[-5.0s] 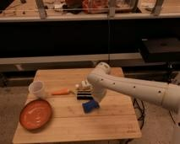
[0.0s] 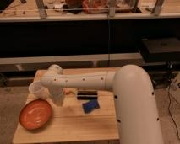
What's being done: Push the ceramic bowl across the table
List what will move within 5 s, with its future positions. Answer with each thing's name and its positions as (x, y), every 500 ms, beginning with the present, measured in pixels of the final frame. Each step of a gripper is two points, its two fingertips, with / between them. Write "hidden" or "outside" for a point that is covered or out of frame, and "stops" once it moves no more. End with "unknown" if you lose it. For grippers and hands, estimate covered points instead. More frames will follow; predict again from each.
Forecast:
orange ceramic bowl: (36, 115) (36, 115) (36, 115) (36, 115) (36, 115) (36, 115) (36, 115) (37, 114) (42, 112) (44, 111) (49, 109)
robot's right gripper: (59, 104)/(58, 104) (58, 105)/(57, 105) (58, 105)/(56, 105) (57, 105)/(56, 105) (45, 107)/(44, 107) (38, 108)/(36, 109) (36, 112)/(35, 112) (42, 111)/(41, 111) (52, 109)/(51, 109) (54, 107)/(53, 107) (58, 105)/(57, 105)

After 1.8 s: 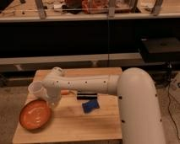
orange ceramic bowl: (36, 115) (36, 115) (36, 115) (36, 115) (40, 112) (43, 111) (47, 110) (53, 108) (56, 106) (61, 104) (66, 103)
robot's right gripper: (52, 106)/(51, 106) (40, 107)/(38, 107) (35, 111)/(33, 111) (38, 112)/(37, 113) (49, 109)/(48, 109) (52, 108)/(50, 108) (59, 106)/(57, 106) (62, 104)/(61, 105) (64, 103)/(63, 103) (70, 102)/(69, 102) (75, 100)/(74, 100)

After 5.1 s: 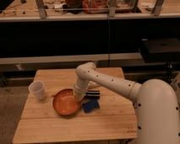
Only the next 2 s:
orange ceramic bowl: (67, 102) (70, 102) (72, 102) (75, 102) (77, 102)
blue sponge: (91, 106) (92, 106) (93, 106) (96, 106) (98, 106)
black striped block: (90, 95) (92, 94) (93, 94) (94, 93) (95, 93)
robot's right gripper: (76, 100)/(75, 100) (79, 99)/(78, 99) (81, 98)/(80, 98) (85, 98)/(83, 98) (88, 99)/(87, 99)

